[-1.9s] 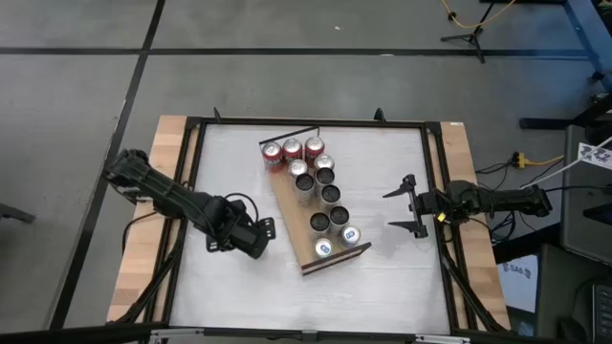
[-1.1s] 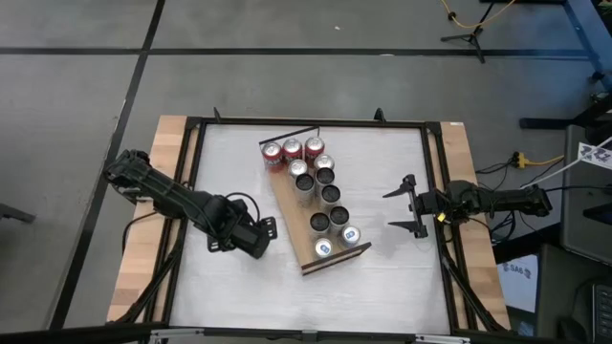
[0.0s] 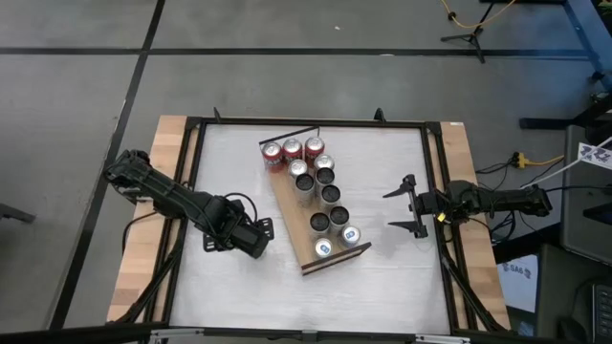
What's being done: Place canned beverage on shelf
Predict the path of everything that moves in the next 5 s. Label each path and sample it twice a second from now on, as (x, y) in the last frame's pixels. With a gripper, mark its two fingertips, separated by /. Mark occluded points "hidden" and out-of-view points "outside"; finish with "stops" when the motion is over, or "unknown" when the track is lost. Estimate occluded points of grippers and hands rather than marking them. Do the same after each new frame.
robot's left gripper: (239, 244)/(259, 239) (241, 245)/(261, 241) (243, 243)/(263, 239) (242, 244)/(261, 242) (243, 239)/(260, 247) (248, 234)/(256, 252) (251, 233)/(252, 254) (252, 233)/(252, 253) (255, 229)/(256, 254) (252, 226)/(262, 248) (244, 228)/(257, 248)

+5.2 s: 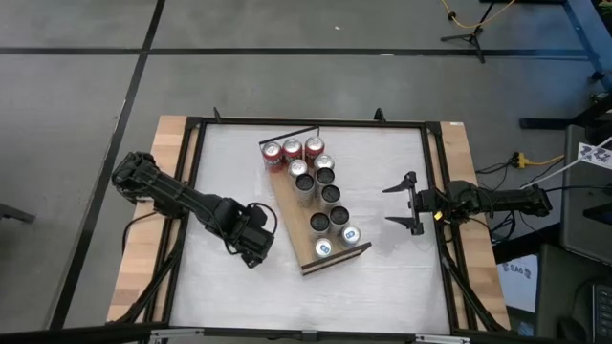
robot's left gripper: (239, 231)/(253, 251) (237, 236)/(252, 255) (239, 238)/(254, 256) (241, 241)/(251, 253) (250, 234)/(259, 247) (264, 208)/(271, 221) (278, 196)/(285, 209) (285, 199)/(292, 212) (287, 200)/(293, 213) (294, 198)/(302, 214) (295, 200)/(303, 216)

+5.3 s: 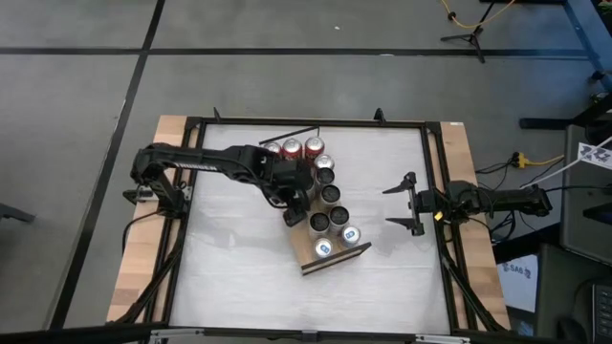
silver can with black lid: hidden (298, 211) (298, 211) (298, 211) (300, 211) (305, 209) (306, 209) (308, 208) stops
robot's left gripper: (295, 197)/(303, 213) (269, 194)/(278, 211) (273, 218)/(280, 231) (280, 220)/(282, 222) (287, 214)/(287, 214) (294, 207)/(294, 207) (292, 206)/(292, 206) (292, 214)/(292, 214) (301, 213)/(301, 213) (293, 207)/(293, 207) (263, 171)/(263, 171)

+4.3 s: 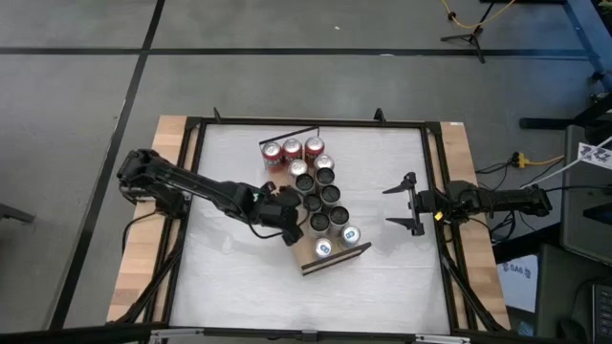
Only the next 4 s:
robot's left gripper: (297, 213)/(297, 213) (278, 185)/(278, 185) (243, 166)/(243, 166) (236, 179)/(236, 179) (233, 181)/(233, 181) (237, 184)/(237, 184) (242, 189)/(242, 189) stops

